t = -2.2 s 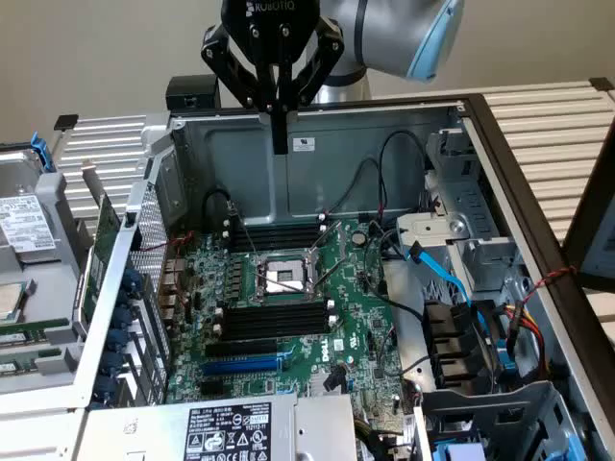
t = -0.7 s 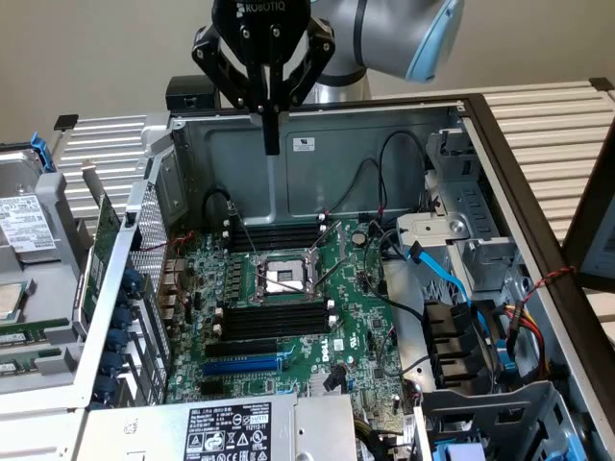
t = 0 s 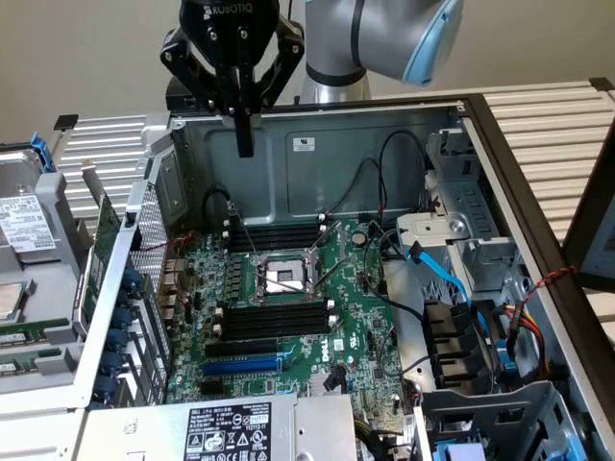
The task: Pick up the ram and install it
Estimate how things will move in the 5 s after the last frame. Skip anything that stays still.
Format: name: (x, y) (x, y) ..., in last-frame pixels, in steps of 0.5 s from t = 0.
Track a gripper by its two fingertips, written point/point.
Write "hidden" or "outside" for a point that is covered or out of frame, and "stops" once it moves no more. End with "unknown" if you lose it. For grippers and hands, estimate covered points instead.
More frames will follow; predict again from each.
black Robotiq gripper: (242, 158)/(250, 157) (220, 160)/(228, 159) (198, 161)/(205, 161) (175, 163)/(183, 162) (151, 166)/(159, 165) (128, 170)/(135, 169) (105, 176)/(113, 175) (84, 181)/(91, 180) (66, 184)/(73, 183) (50, 185)/(58, 184) (35, 185)/(43, 184)

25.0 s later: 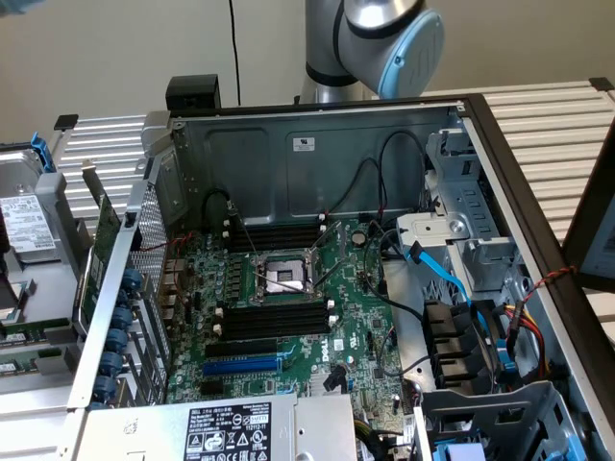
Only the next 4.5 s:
green RAM stick: (16, 364) (16, 364) (16, 364) (16, 364) (16, 364) (16, 364) (16, 364) (16, 365) (16, 361) (13, 351)
black Robotiq gripper: (10, 306)/(1, 338) (11, 314)/(3, 345) (13, 320)/(5, 352) (16, 325)/(8, 359) (18, 329)/(11, 365) (23, 336)/(13, 370) (27, 342)/(16, 375) (25, 356)/(19, 373) (21, 361)/(18, 366) (16, 350)/(13, 355)

